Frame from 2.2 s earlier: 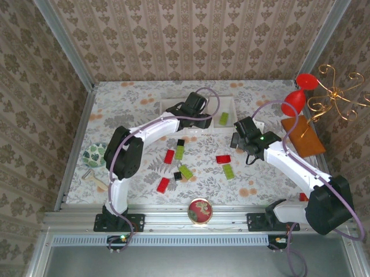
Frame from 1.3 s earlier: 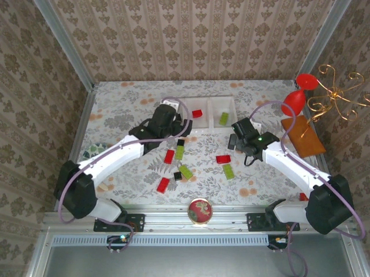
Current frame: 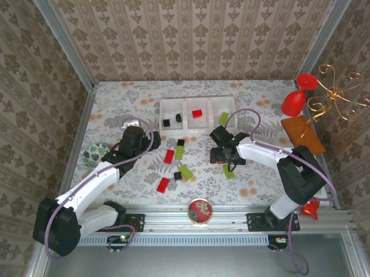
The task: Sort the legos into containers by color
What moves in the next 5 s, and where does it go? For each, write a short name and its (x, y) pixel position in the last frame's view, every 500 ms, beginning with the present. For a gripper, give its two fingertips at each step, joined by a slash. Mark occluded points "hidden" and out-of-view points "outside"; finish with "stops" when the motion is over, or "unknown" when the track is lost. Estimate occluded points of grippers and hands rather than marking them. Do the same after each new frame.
robot's right gripper: (216, 159)/(237, 160) (214, 158)/(231, 158) (216, 160)/(230, 160) (215, 158)/(228, 158) (212, 152)/(225, 152) (204, 136)/(216, 136) (196, 126)/(208, 125) (192, 120)/(204, 118) (195, 119)/(207, 117) (194, 119)/(209, 117) (196, 116)/(214, 115)

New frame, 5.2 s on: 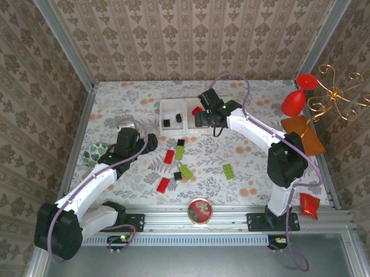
robot's right gripper: (201, 121)/(218, 120) (218, 147)/(236, 147) (228, 168)/(245, 169) (228, 171)/(242, 171) (227, 171)/(238, 171) (226, 171)/(237, 171) (223, 172)/(236, 172) (225, 174)/(235, 173) (227, 173)/(233, 173) (220, 143)/(226, 143) (221, 117)/(227, 118)

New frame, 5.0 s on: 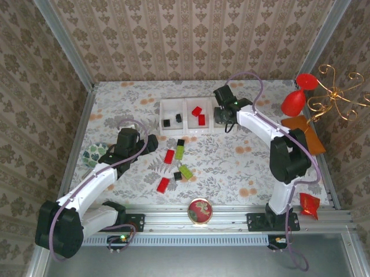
robot's left gripper: (134, 145)/(153, 139) (134, 145)/(153, 140) (134, 145)/(153, 139) (136, 145)/(154, 140) (157, 140)/(177, 140) (173, 138)/(187, 140) (176, 140)/(187, 142) (178, 142)/(185, 144) (179, 142)/(184, 143) (178, 137)/(184, 138) (176, 133)/(182, 134)
robot's right gripper: (221, 117)/(227, 117) (219, 113)/(225, 113) (216, 111)/(224, 111) (215, 111)/(225, 111) (220, 115)/(235, 117) (223, 127)/(243, 131) stops

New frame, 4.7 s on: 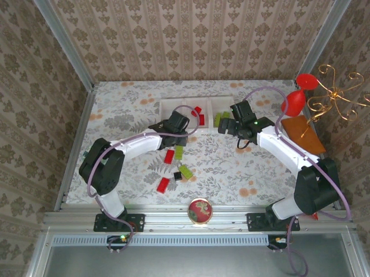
robot's left gripper: (177, 136)/(183, 137) (173, 131)/(179, 131) (168, 116)/(174, 117) (169, 114)/(176, 115) (162, 111)/(175, 111) (138, 125)/(159, 123) (118, 144)/(139, 137) (113, 153)/(133, 145) (113, 158)/(133, 150) stops
robot's right gripper: (224, 127)/(244, 131) (221, 128)/(242, 132) (214, 129)/(235, 131) (205, 136)/(226, 137) (196, 142)/(216, 141) (180, 153)/(197, 150) (167, 163)/(182, 159) (161, 166)/(176, 162) (158, 167)/(173, 162) (160, 168)/(175, 164) (157, 163)/(172, 158)

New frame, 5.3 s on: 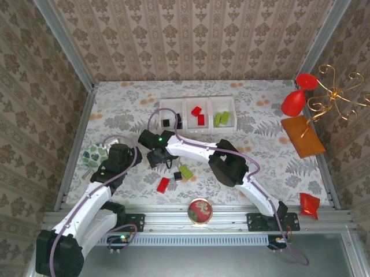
robot's left gripper: (115, 160)/(134, 151) (116, 160)/(135, 151) (116, 160)/(135, 151) (115, 159)/(135, 151) (115, 159)/(134, 150) (115, 159)/(134, 150) (120, 158)/(139, 150) (131, 155)/(150, 150) (145, 158)/(163, 158) (157, 163)/(174, 168) (165, 167)/(180, 176)
robot's right gripper: (157, 162)/(171, 156) (158, 161)/(170, 156) (158, 160)/(165, 156) (164, 158)/(169, 155) (174, 143)/(179, 141) (197, 125)/(203, 124) (196, 116)/(203, 114) (194, 115)/(206, 112) (201, 120)/(217, 117) (210, 130)/(230, 130) (214, 132)/(236, 133)

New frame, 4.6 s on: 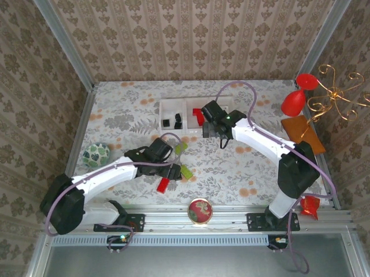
black lego brick: (177, 176) hidden hidden hidden hidden hidden hidden hidden hidden (173, 122) (174, 122)
robot's left gripper: (158, 165)/(176, 171) (166, 168)/(180, 177) (171, 171)/(181, 179) (172, 173)/(180, 178) (173, 172)/(179, 177) (170, 163)/(176, 167) (160, 136)/(167, 137) (167, 114)/(174, 114) (168, 112)/(175, 113) (164, 110)/(176, 110) (152, 111)/(172, 110)
robot's right gripper: (210, 131)/(231, 130) (215, 132)/(237, 133) (216, 131)/(238, 133) (217, 131)/(238, 133) (216, 131)/(238, 133) (217, 131)/(238, 133) (216, 132)/(238, 134) (216, 134)/(238, 136) (207, 143)/(228, 143) (196, 154)/(216, 152) (186, 165)/(202, 160)

